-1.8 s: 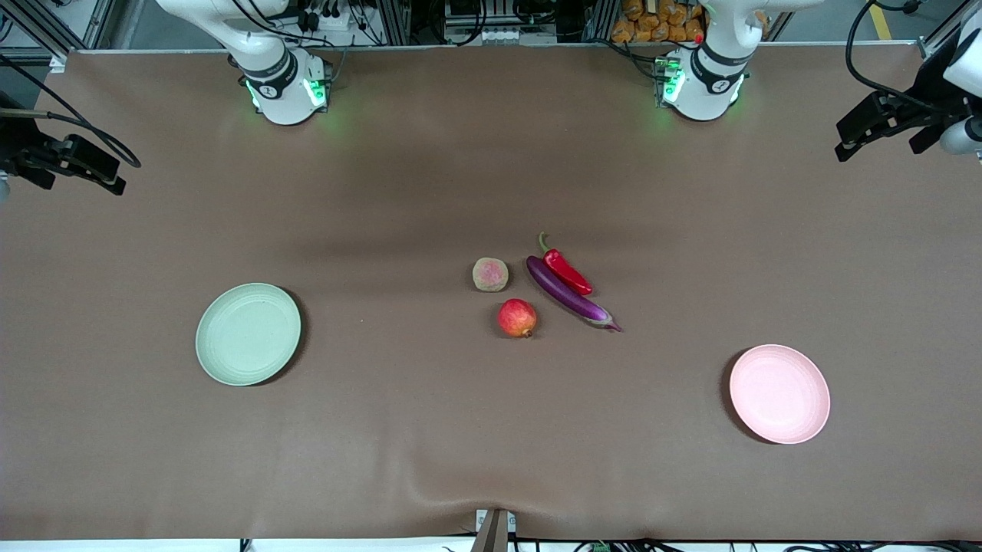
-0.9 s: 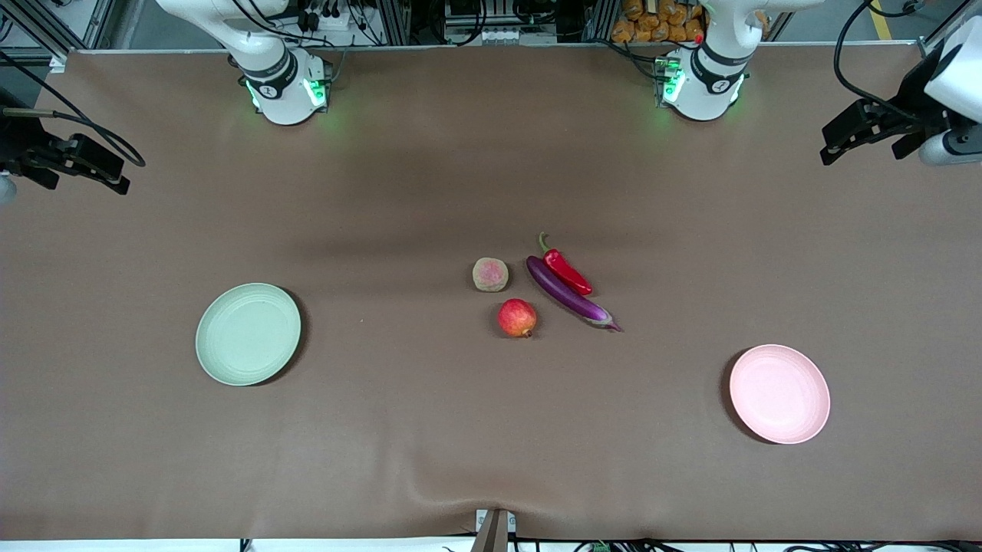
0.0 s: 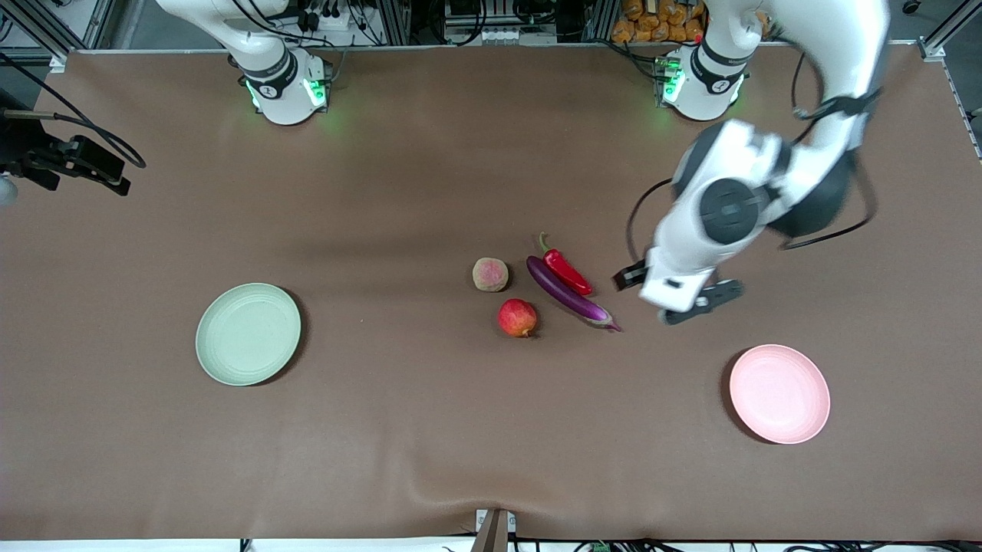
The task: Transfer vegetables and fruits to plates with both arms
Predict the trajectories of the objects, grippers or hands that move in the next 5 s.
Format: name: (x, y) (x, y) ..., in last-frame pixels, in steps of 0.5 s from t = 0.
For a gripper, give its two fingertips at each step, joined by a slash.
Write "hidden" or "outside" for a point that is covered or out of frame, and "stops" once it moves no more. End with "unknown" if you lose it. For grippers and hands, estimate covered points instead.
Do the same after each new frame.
red chili pepper: (566, 268) (566, 268) (566, 268) (566, 268) (566, 268) (566, 267) (565, 265) (603, 270) (660, 278) (734, 301) (786, 351)
robot's left gripper: (625, 283)/(669, 263) (599, 296)/(636, 272) (579, 294)/(610, 268) (575, 294)/(604, 269) (573, 290)/(602, 265) (574, 288)/(600, 267) (579, 282)/(594, 270) (583, 283)/(591, 276) (646, 289)/(656, 282) (752, 328)/(762, 322) (806, 379)/(814, 372)
robot's right gripper: (60, 185)/(125, 189) (60, 185)/(125, 189) (60, 184)/(125, 189) (61, 185)/(126, 189) (61, 185)/(126, 189) (61, 185)/(126, 190) (61, 185)/(126, 190) (61, 185)/(126, 190) (63, 187)/(128, 192) (64, 188)/(129, 192) (123, 216)/(187, 214)

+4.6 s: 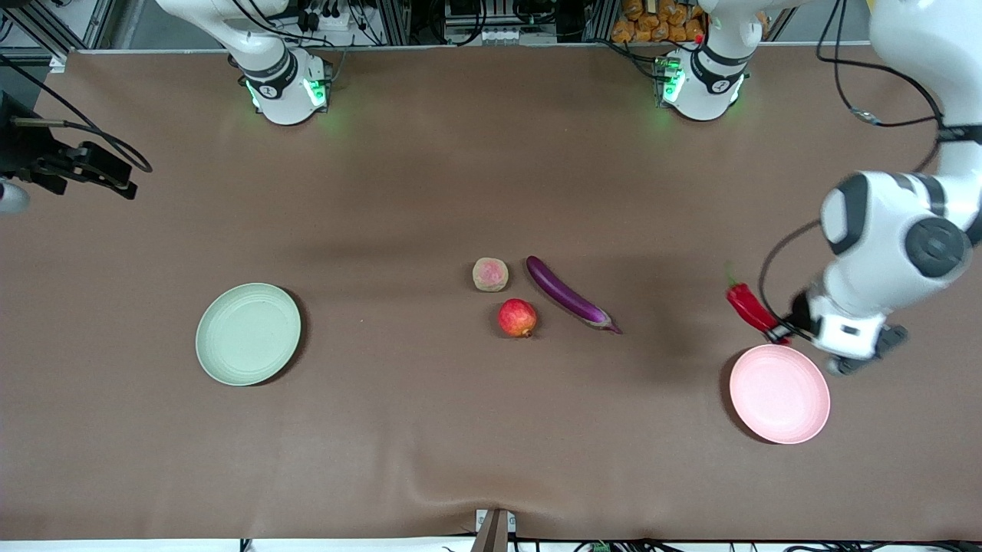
red chili pepper: (755, 310) (791, 359) (802, 380) (802, 385) stops
purple eggplant: (569, 294) (569, 294) (569, 294) (569, 294) (569, 294) (569, 294) (570, 294) (571, 294) (577, 297) (634, 313) (720, 339)
pale pink peach: (489, 274) (489, 274) (489, 274) (489, 274) (489, 274) (489, 274) (490, 276) (475, 280) (396, 291) (295, 304) (250, 309)
robot's left gripper: (770, 340)/(780, 334) (809, 388)/(817, 381) (825, 410)/(833, 403) (817, 416)/(842, 398) (737, 387)/(766, 357) (628, 346)/(648, 313) (570, 318)/(589, 287) (559, 303)/(577, 274) (558, 301)/(567, 288) (622, 326)/(629, 315) (711, 345)/(714, 342)
robot's right gripper: (69, 189)/(133, 193) (142, 228)/(206, 227) (224, 250)/(278, 267) (329, 260)/(370, 289) (398, 264)/(436, 289) (456, 271)/(487, 297) (472, 268)/(499, 293) (475, 261)/(499, 281) (381, 279)/(410, 299) (258, 302)/(291, 316) (215, 310)/(246, 320)

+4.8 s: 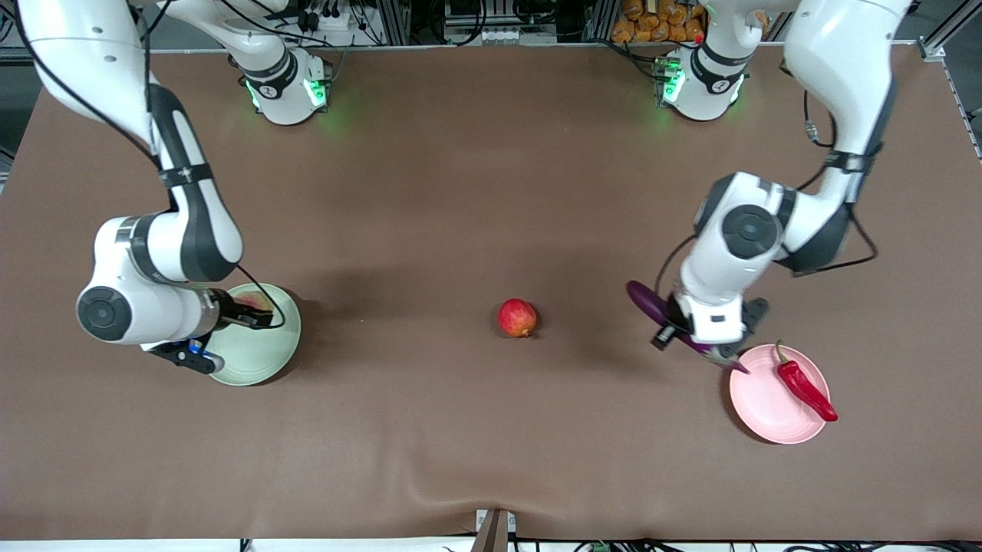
purple eggplant: (681, 325) (761, 353) (795, 376) (793, 391) (796, 400) (787, 409) stops
red pomegranate: (517, 317) (517, 317) (517, 317) (517, 317) (517, 317) (517, 317) (517, 317) (481, 324) (444, 331) (340, 338) (253, 345)
robot's left gripper: (666, 335)/(668, 333) (762, 355)/(765, 353) (774, 379)/(777, 378) (771, 391)/(774, 389) (786, 401)/(789, 400) (782, 410)/(793, 403) (777, 423)/(810, 402) (821, 397)/(870, 383) (866, 323)/(928, 309) (859, 254)/(926, 243) (854, 208)/(917, 197)
robot's right gripper: (233, 302)/(266, 314) (220, 313)/(251, 322) (218, 308)/(257, 320) (298, 296)/(335, 320) (423, 293)/(451, 324) (487, 296)/(512, 325) (501, 303)/(523, 331) (508, 305)/(526, 327) (457, 315)/(477, 340) (305, 320)/(333, 342) (222, 340)/(248, 356)

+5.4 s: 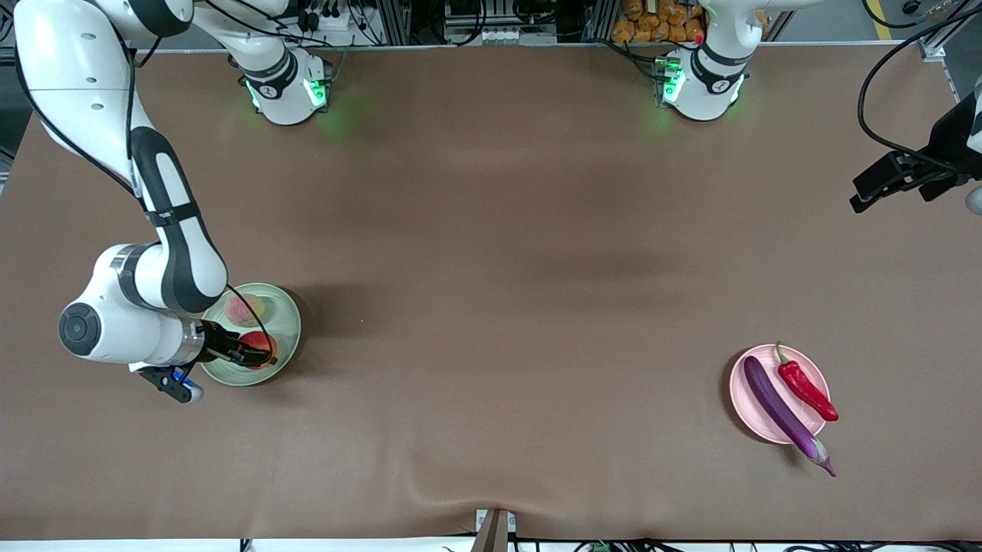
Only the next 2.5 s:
robot's right gripper: (237, 338)/(263, 354) (208, 318)/(246, 336) (146, 280)/(195, 290) (78, 202)/(145, 206) (89, 187)/(157, 184) (47, 175)/(119, 168)

